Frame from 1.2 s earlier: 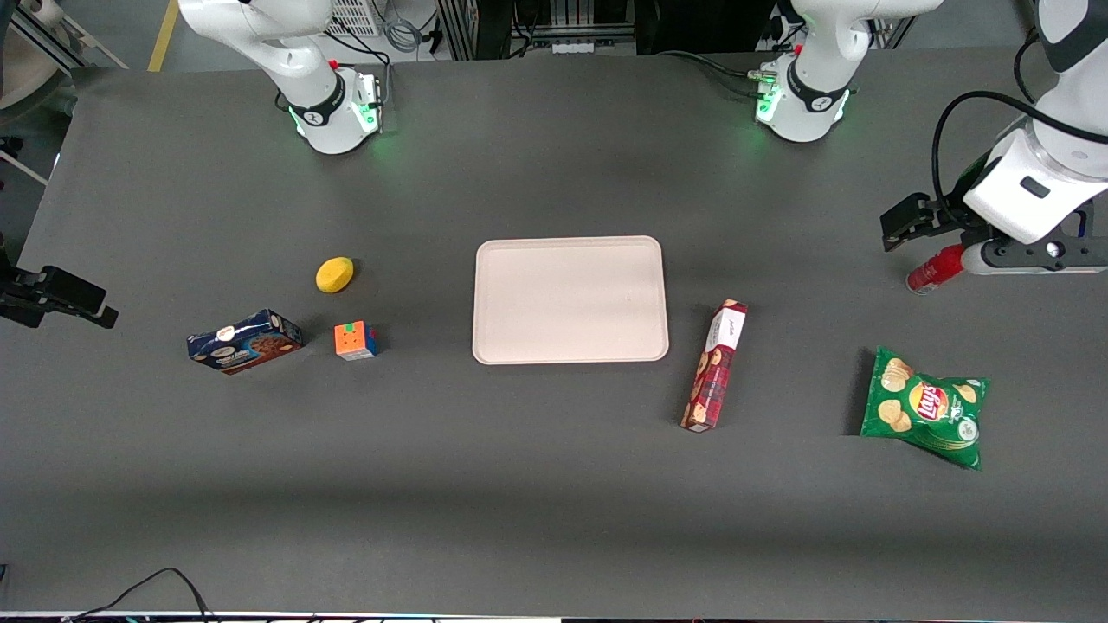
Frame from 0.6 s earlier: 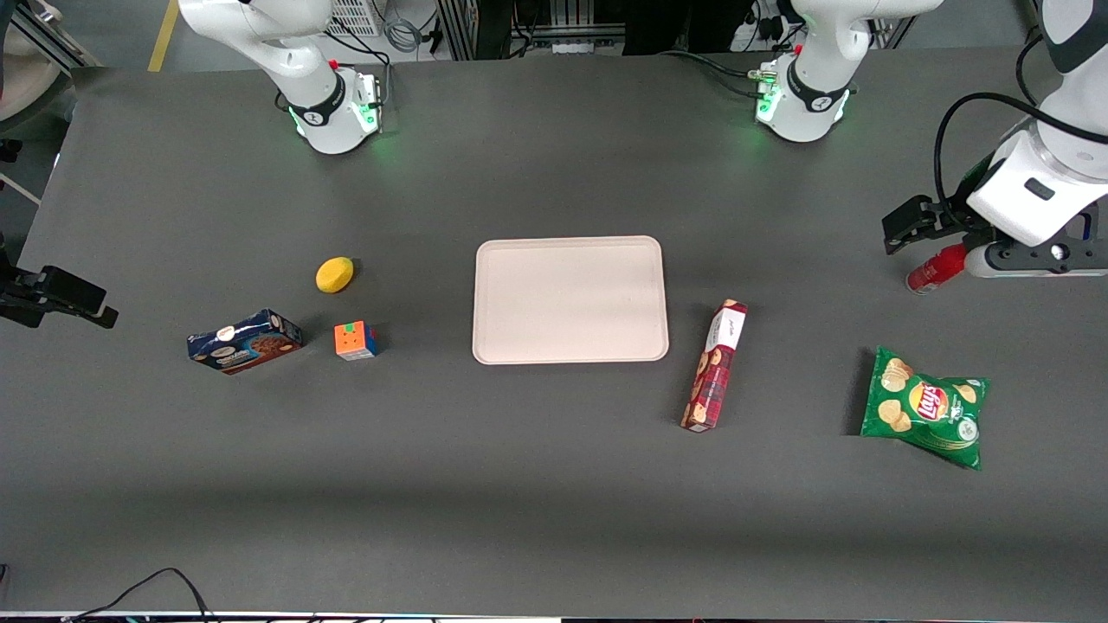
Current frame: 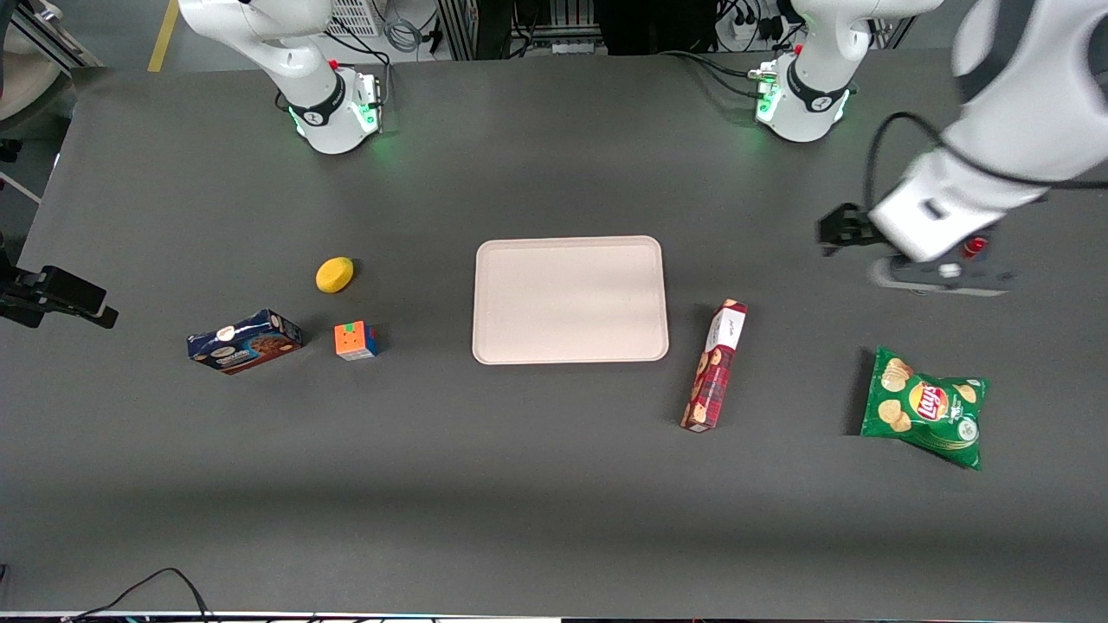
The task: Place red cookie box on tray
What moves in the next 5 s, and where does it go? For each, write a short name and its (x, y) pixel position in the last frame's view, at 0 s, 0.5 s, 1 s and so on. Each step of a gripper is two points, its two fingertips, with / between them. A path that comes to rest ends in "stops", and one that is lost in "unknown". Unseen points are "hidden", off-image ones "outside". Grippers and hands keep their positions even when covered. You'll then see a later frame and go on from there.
red cookie box: (713, 365) (713, 365) (713, 365) (713, 365) (713, 365) (713, 365) (713, 365) (738, 365) (769, 331) (740, 270) (640, 246)
gripper: (829, 249)/(899, 255) (765, 265)/(828, 289) (752, 289)/(809, 316) (727, 346)/(778, 368) (700, 365)/(746, 384) (692, 363)/(737, 382) (703, 370)/(721, 378) (725, 377)/(733, 381) (774, 343)/(784, 346) (751, 285)/(761, 286) (617, 245)/(626, 245)

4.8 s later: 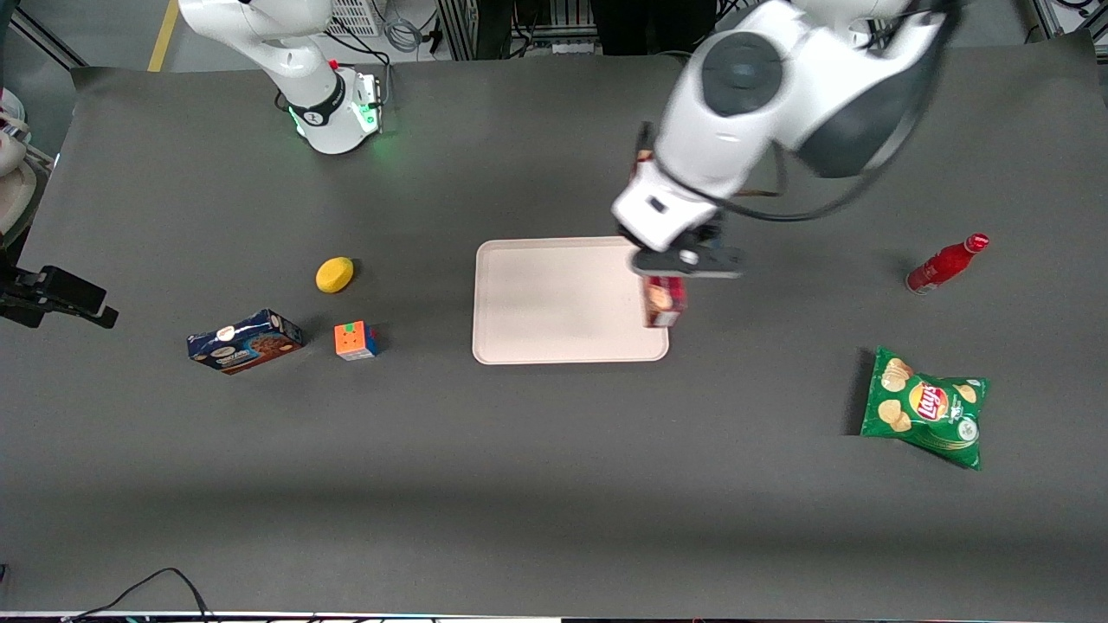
red cookie box: (654, 239) (614, 259) (632, 288) (634, 295) stops
gripper: (649, 250)/(658, 250) (612, 261)/(619, 262) (631, 295)/(638, 294) (632, 299)/(640, 299) (617, 301)/(656, 300) (617, 307)/(665, 305) (643, 257)/(701, 259) (708, 197)/(780, 204) (897, 187)/(976, 192) (905, 189)/(982, 193) unknown

